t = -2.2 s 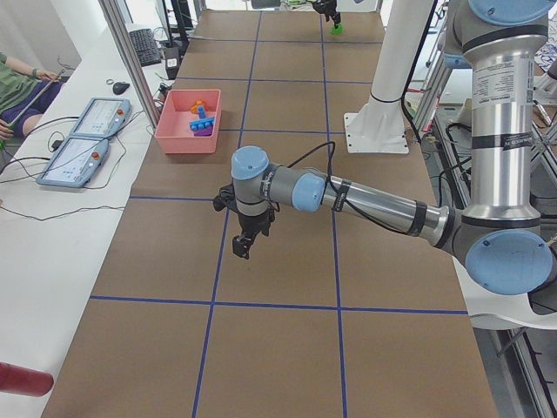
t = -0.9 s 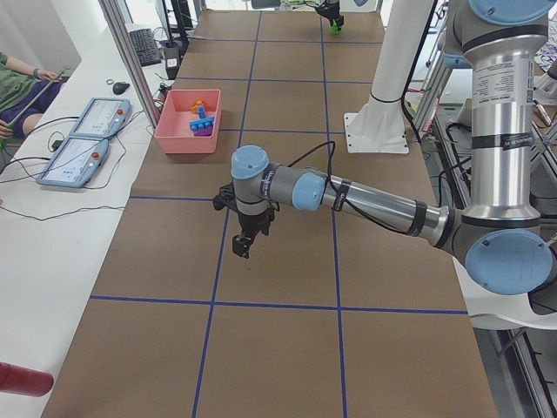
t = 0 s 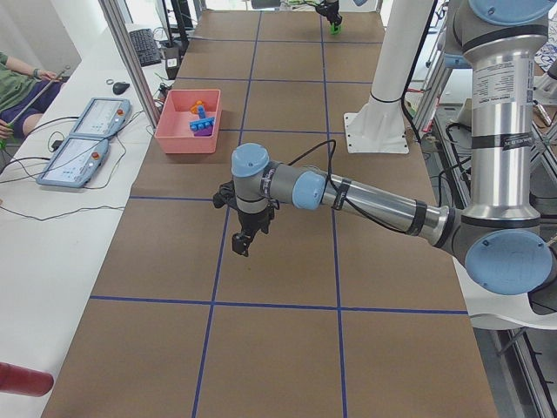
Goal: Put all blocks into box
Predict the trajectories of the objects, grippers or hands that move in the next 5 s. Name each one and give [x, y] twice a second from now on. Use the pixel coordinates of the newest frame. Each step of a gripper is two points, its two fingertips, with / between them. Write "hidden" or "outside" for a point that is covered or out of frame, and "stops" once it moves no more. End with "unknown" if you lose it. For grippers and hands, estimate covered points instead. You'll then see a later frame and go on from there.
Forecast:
green block: [335, 29] [319, 26] [303, 23] [282, 26] [260, 32] [239, 41] [220, 56] [203, 72] [201, 89] [200, 106] [199, 112]
robot's right gripper: [336, 31]/[333, 28] [327, 28]/[323, 25] [307, 26]/[304, 24] [279, 24]/[276, 22] [257, 27]/[255, 25] [235, 44]/[234, 41] [214, 60]/[214, 56] [200, 76]/[199, 72] [193, 94]/[192, 90] [194, 103]/[193, 98] [194, 104]/[193, 93]

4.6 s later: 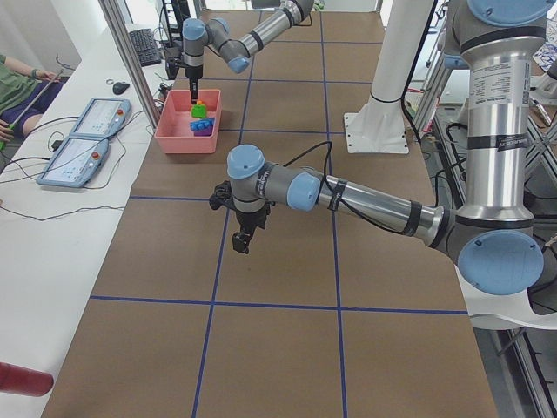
robot's left gripper: [245, 251]/[261, 229] [245, 251]/[261, 229] [251, 261]/[263, 236] [261, 284]/[270, 256] [270, 296]/[278, 266] stops
robot's right gripper: [194, 104]/[193, 97] [194, 103]/[194, 91] [198, 85]/[198, 72] [217, 59]/[215, 47] [248, 40]/[244, 30] [274, 16]/[269, 7] [293, 6]/outside [300, 7]/outside stops

